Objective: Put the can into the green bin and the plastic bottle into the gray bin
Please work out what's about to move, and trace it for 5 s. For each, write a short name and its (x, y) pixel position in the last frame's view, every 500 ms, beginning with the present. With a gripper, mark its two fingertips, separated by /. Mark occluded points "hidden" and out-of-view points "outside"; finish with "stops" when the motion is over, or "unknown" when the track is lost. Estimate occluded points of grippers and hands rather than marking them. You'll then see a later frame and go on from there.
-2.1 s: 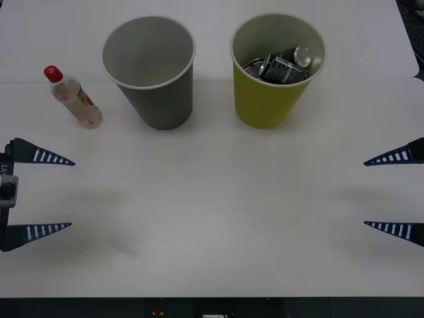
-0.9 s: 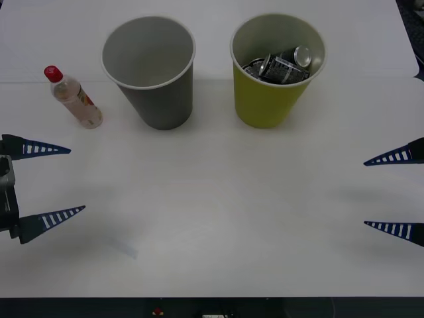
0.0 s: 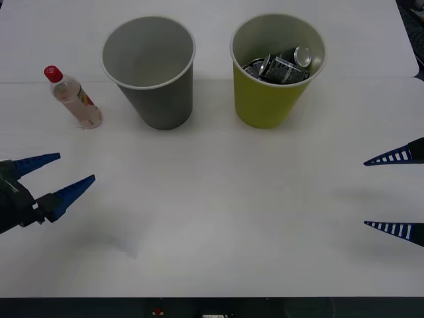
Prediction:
robot's left gripper: (90, 178)/(58, 158) (81, 165)/(45, 161) (83, 149)/(50, 156) (77, 150)/(41, 152) (74, 153)/(37, 154) (83, 148)/(45, 147) (93, 130)/(56, 129) (99, 115)/(63, 116) (102, 99)/(67, 102) (101, 96)/(70, 98) (90, 97)/(82, 97)

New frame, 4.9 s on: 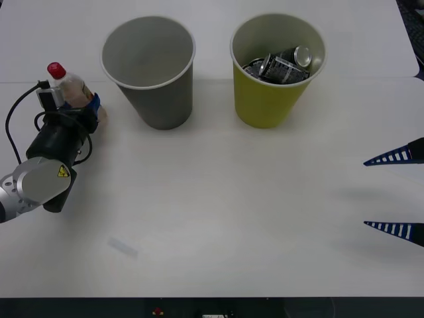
plastic bottle with red cap: (78, 95) (74, 90) (69, 86) (62, 80) (50, 71) (30, 69) (8, 87) (9, 79) (44, 47) (81, 26) (115, 23)
robot's left gripper: (91, 96)/(79, 97) (91, 94)/(83, 94) (87, 93)/(79, 93) (73, 88)/(64, 88) (64, 76)/(59, 79) (45, 72)/(44, 75) (10, 99)/(9, 97) (22, 90)/(19, 88) (61, 53)/(56, 49) (95, 30)/(89, 24) (129, 26)/(122, 20)

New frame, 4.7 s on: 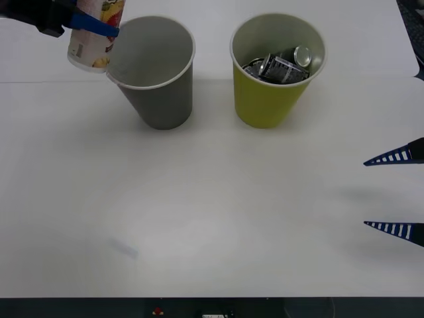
plastic bottle with red cap: (100, 20) (128, 25) (141, 30) (145, 50) (148, 84) (151, 89) stops
robot's left gripper: (112, 27)/(106, 21) (140, 29)/(132, 24) (149, 37)/(142, 33) (158, 42)/(135, 28) (161, 43)/(129, 19) (146, 55)/(120, 27) (134, 79)/(108, 41) (128, 117)/(104, 75) (117, 173)/(104, 123) (98, 214)/(96, 158) (81, 225)/(81, 166)

